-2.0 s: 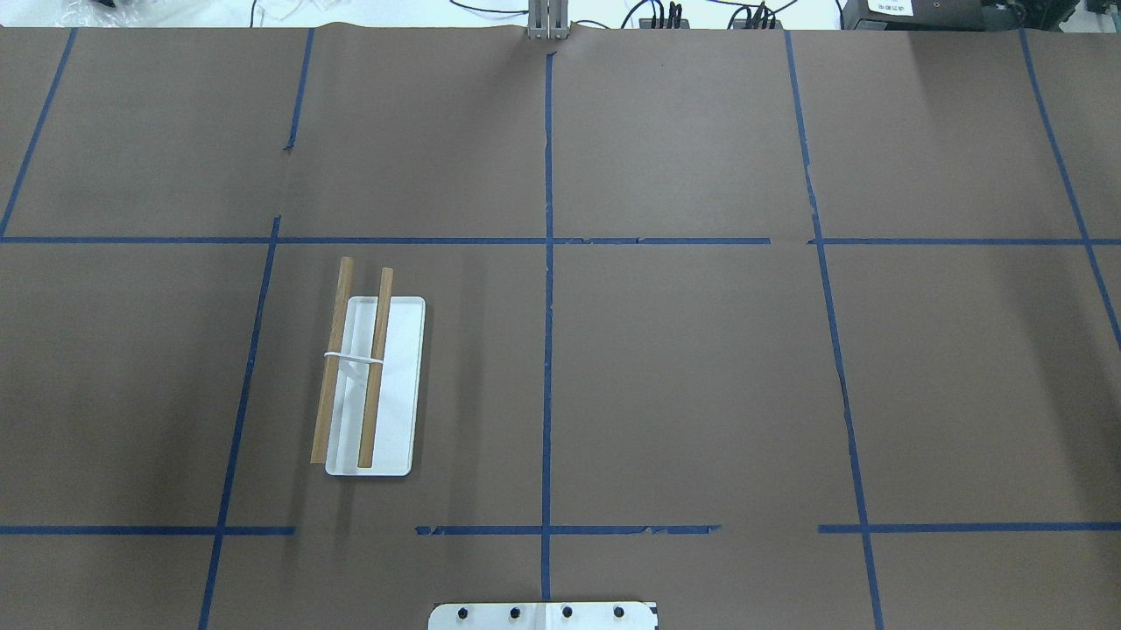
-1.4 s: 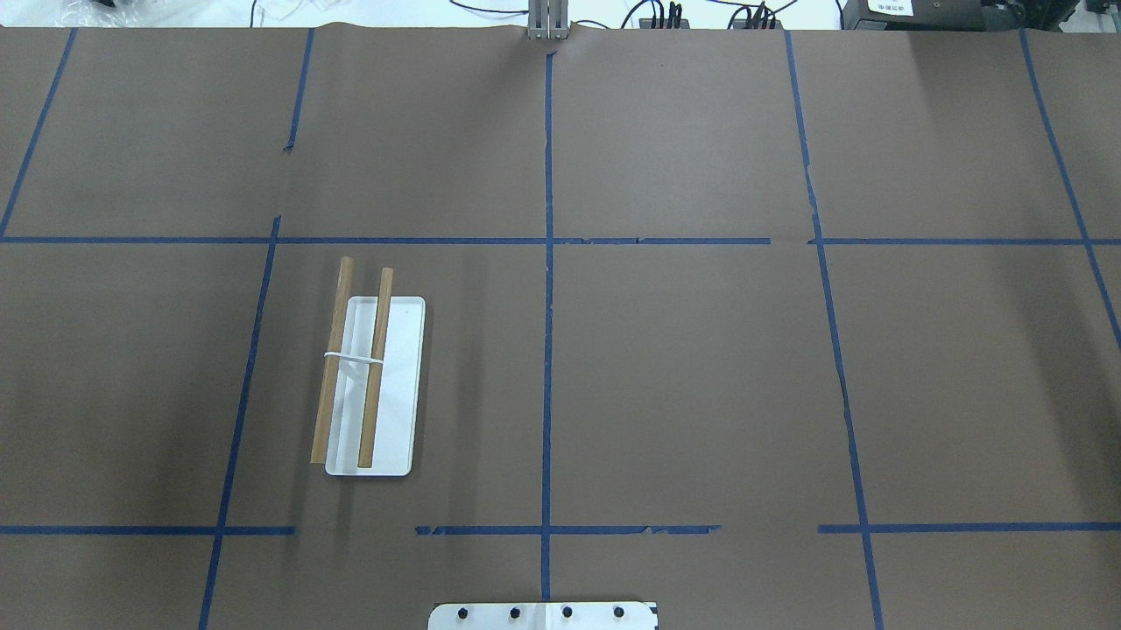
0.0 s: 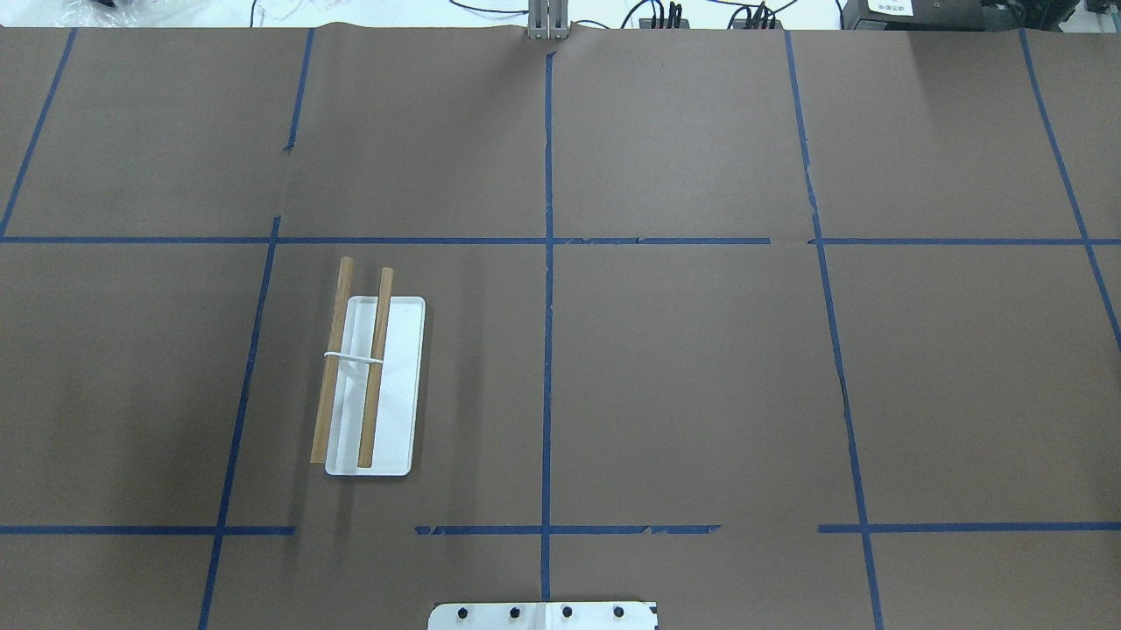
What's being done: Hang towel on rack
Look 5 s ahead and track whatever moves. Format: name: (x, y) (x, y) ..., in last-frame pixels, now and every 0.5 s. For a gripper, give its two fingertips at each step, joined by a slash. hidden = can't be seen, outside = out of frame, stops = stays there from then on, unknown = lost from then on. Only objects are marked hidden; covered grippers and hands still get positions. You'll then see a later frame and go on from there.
purple towel: hidden hidden hidden hidden (1067, 153) (820, 135) (637, 197) (525, 252) (502, 263) (494, 264) (491, 263)
robot's left gripper: outside outside outside outside outside (18, 89)/(76, 89) (235, 109)/(285, 80) (357, 153)/(408, 113) (439, 160)/(492, 123) (483, 173)/(538, 139) (493, 193)/(547, 161)
robot's right gripper: outside outside outside outside (1081, 160)/(1087, 158) (811, 119)/(817, 117) (621, 227)/(627, 224) (535, 270)/(542, 266) (514, 282)/(521, 278) (507, 284)/(513, 280) (505, 284)/(512, 280)

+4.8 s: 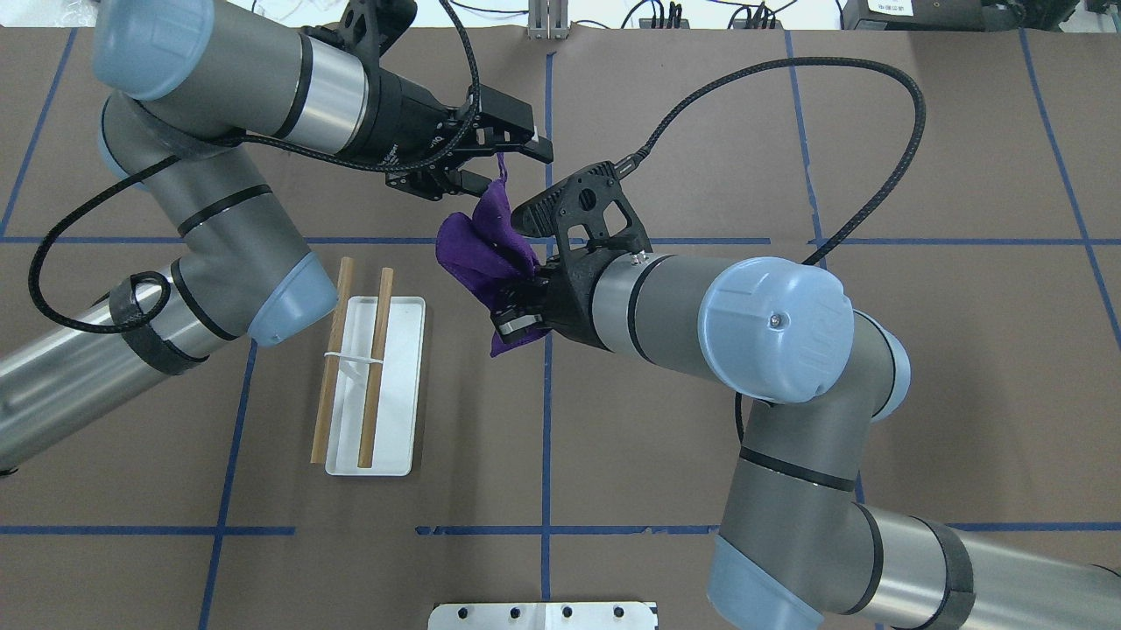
purple towel: (490, 264) (492, 263) (494, 261) (495, 261) (499, 249) (496, 249) (490, 261) (500, 279) (486, 309) (409, 321) (335, 326)
robot's left gripper: (492, 186)/(546, 153) (496, 199)/(550, 169) (515, 200)/(545, 184) (528, 193)/(529, 192) (527, 191)/(528, 190) (519, 177)/(520, 177) (483, 154)/(484, 153) (494, 153)/(495, 152) (466, 206)/(468, 205) (332, 252)/(333, 251) (206, 243)/(208, 242)
robot's right gripper: (504, 284)/(511, 280) (507, 284)/(513, 280) (507, 284)/(514, 280) (511, 285)/(517, 280) (506, 294)/(527, 280) (516, 329)/(587, 281) (652, 281)/(731, 240) (844, 192)/(935, 159) (982, 179)/(1074, 142) (1052, 157)/outside (1074, 139)/outside

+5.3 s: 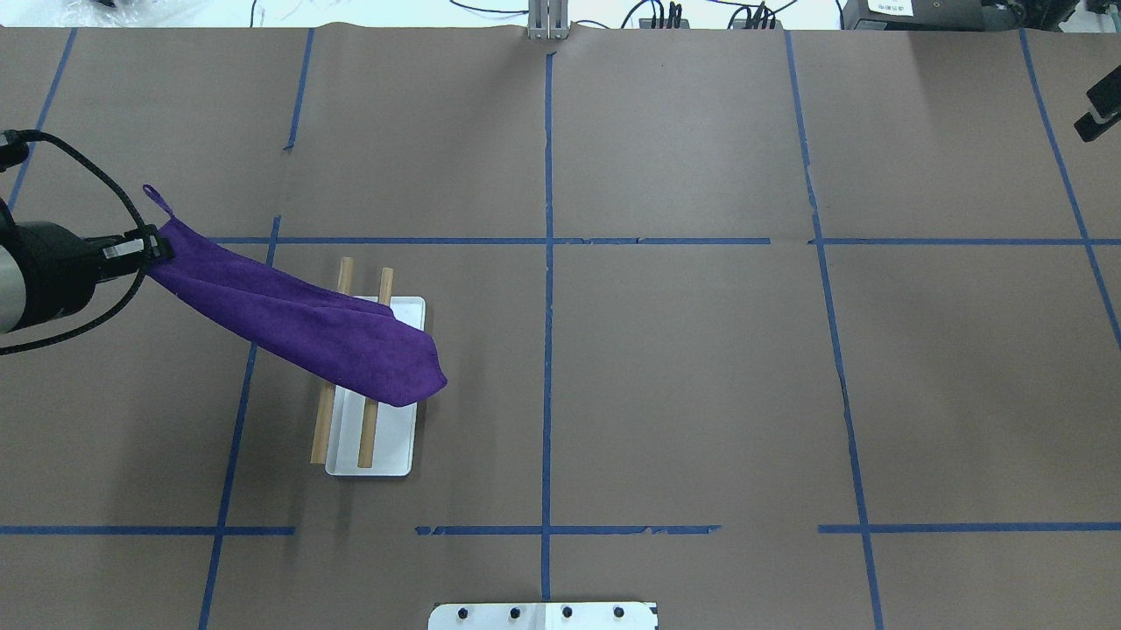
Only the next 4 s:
purple towel: (306, 324) (350, 344) (367, 348) stops
robot's left gripper: (164, 248)/(165, 247) (139, 259)/(175, 252) (28, 254)/(111, 262) outside outside outside stops
robot's right gripper: (1090, 130)/outside outside outside outside outside outside stops

